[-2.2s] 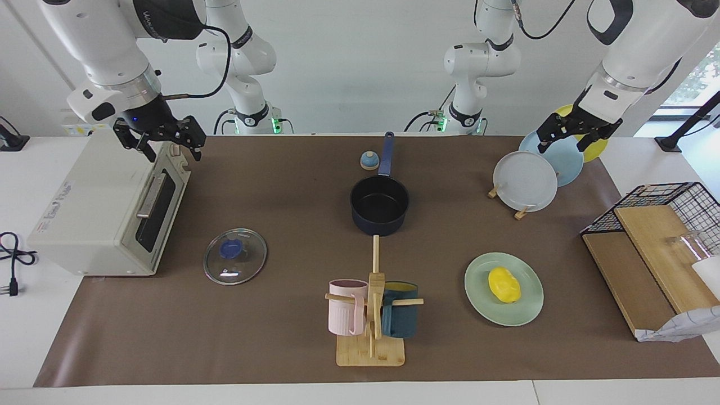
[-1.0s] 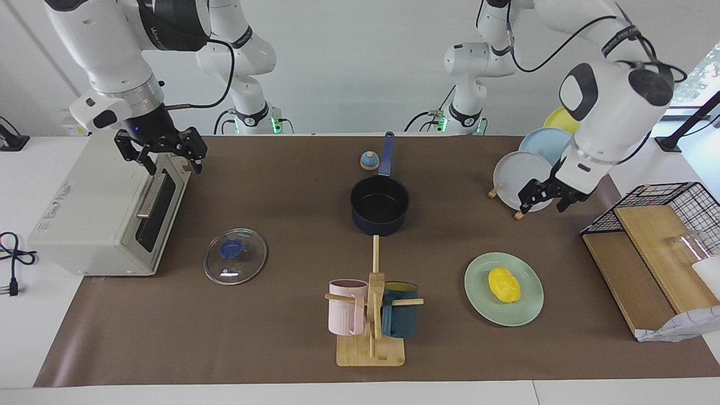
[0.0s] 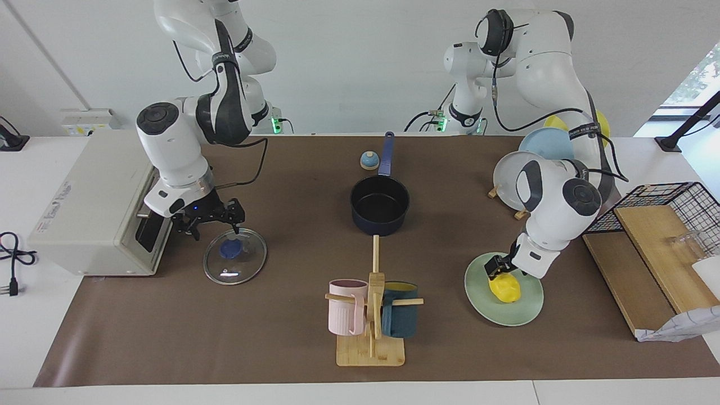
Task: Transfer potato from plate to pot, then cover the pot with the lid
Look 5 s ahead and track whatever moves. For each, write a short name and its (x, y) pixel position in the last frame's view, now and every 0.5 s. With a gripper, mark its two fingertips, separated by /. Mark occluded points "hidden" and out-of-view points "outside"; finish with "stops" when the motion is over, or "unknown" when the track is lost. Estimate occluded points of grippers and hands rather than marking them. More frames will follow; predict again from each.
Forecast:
yellow potato: (504, 285) (506, 287) (506, 288) (508, 289) (495, 258) (426, 211) (381, 196) (377, 196) (380, 199) stops
glass lid with blue knob: (235, 255) (235, 255) (235, 255) (235, 255) (235, 255) (235, 255) (235, 255) (234, 251) (239, 235) (258, 213) (265, 212)
robot's left gripper: (492, 279)/(523, 274) (496, 290)/(527, 285) (490, 293)/(521, 288) (495, 292)/(516, 289) (495, 278)/(516, 273) (397, 200)/(420, 198) (369, 202)/(389, 202) (364, 199)/(384, 201) (368, 201)/(388, 203) stops
robot's right gripper: (199, 238)/(235, 232) (208, 244)/(243, 238) (213, 252)/(246, 245) (214, 252)/(246, 246) (216, 253)/(247, 247) (217, 253)/(246, 248) (221, 253)/(243, 249) (220, 250)/(243, 246) (220, 230)/(244, 224) (245, 209)/(270, 203) (250, 208)/(275, 203)

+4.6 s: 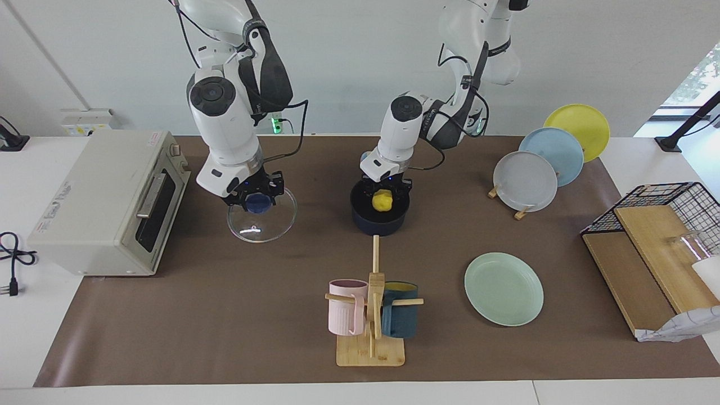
glass lid with blue knob: (261, 213) (266, 212) (272, 212) (295, 211) (354, 197) (381, 196) stops
robot's left gripper: (370, 202)/(390, 204) (369, 201)/(392, 204) (370, 198)/(399, 201) (431, 185)/(466, 187) (527, 166)/(563, 168) (541, 158)/(577, 158) (546, 147)/(584, 145) (554, 140)/(594, 139) stops
robot's right gripper: (247, 208)/(272, 203) (252, 207)/(277, 202) (256, 207)/(281, 202) (279, 207)/(304, 203) (340, 189)/(364, 187) (373, 189)/(396, 189) (373, 191)/(395, 191) (369, 191)/(391, 192) stops

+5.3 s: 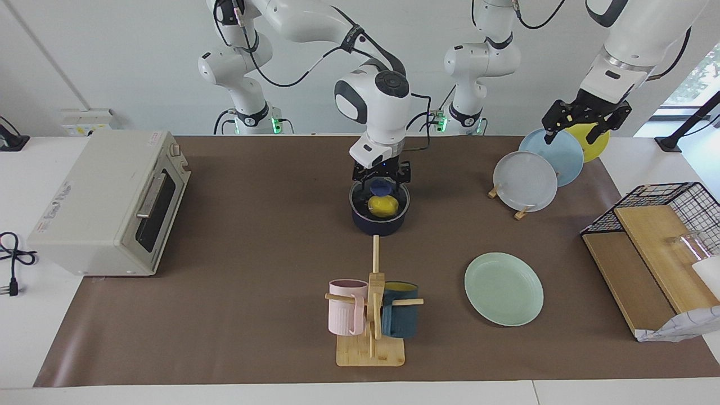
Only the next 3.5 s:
robot's right gripper: (364, 189)/(395, 190) (328, 186)/(362, 189) (201, 168)/(241, 171) (177, 157)/(218, 159) (163, 155)/(203, 158) stops

